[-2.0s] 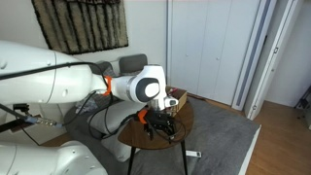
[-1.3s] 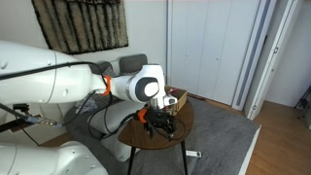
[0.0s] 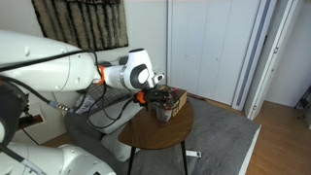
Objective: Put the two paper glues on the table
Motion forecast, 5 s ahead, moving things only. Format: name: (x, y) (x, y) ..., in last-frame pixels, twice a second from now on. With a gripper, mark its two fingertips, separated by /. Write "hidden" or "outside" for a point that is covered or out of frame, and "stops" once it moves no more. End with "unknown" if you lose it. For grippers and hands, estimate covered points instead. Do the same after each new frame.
gripper: (164, 108)/(149, 110) (166, 102)/(152, 105) (168, 102)/(159, 105) (171, 103)/(162, 106) (171, 105)/(163, 107) stops

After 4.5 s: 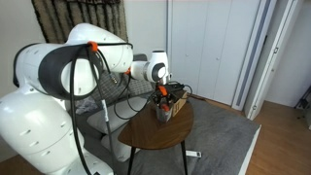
orange and white glue stick: (166, 113) (166, 113) (166, 113) (166, 113) (166, 112) (167, 110) (167, 104) (168, 101) (169, 106) (170, 112) (170, 117)
gripper: (168, 105)/(160, 108) (169, 105)/(161, 108) (169, 106)/(161, 108) (169, 107)/(162, 109) (168, 108)/(164, 109) (169, 106)/(165, 107) (169, 100)/(165, 102) (170, 95)/(166, 97) (172, 91)/(167, 92) (174, 106)/(169, 107) (171, 122)/(166, 122)

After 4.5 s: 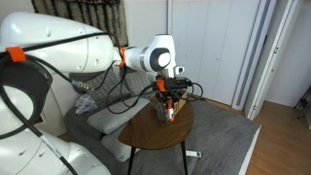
orange and white glue stick: (171, 112) (170, 118) (168, 123) (168, 127) stops
gripper: (174, 108)/(168, 108) (170, 123)/(165, 123) (173, 122)/(164, 122) (172, 106)/(157, 107) (165, 104)/(152, 103) (165, 107)/(153, 104) (166, 108)/(155, 103) (166, 109)/(155, 103) (166, 109)/(155, 103) (165, 108)/(155, 103) (164, 107)/(153, 102)

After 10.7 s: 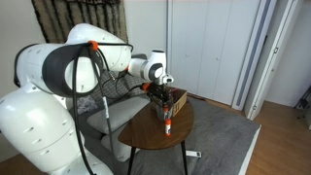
orange and white glue stick: (166, 114) (164, 114) (164, 114) (164, 114) (164, 114) (164, 114) (164, 114) (164, 112) (162, 108) (160, 103) (156, 110)
gripper: (163, 106)/(152, 102) (164, 106)/(153, 102) (167, 105)/(155, 101) (169, 105)/(159, 102) (166, 107)/(162, 105) (167, 108)/(161, 106) (167, 108)/(162, 107) (167, 109)/(163, 108) (166, 103)/(162, 102) (164, 95)/(160, 94) (159, 102)/(154, 101)

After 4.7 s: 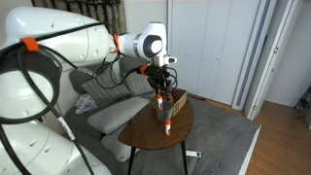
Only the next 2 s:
orange and white glue stick: (160, 102) (154, 114) (152, 121) stops
gripper: (163, 96)/(158, 95) (157, 107)/(152, 106) (154, 117)/(150, 116) (157, 116)/(147, 115) (163, 107)/(148, 106)

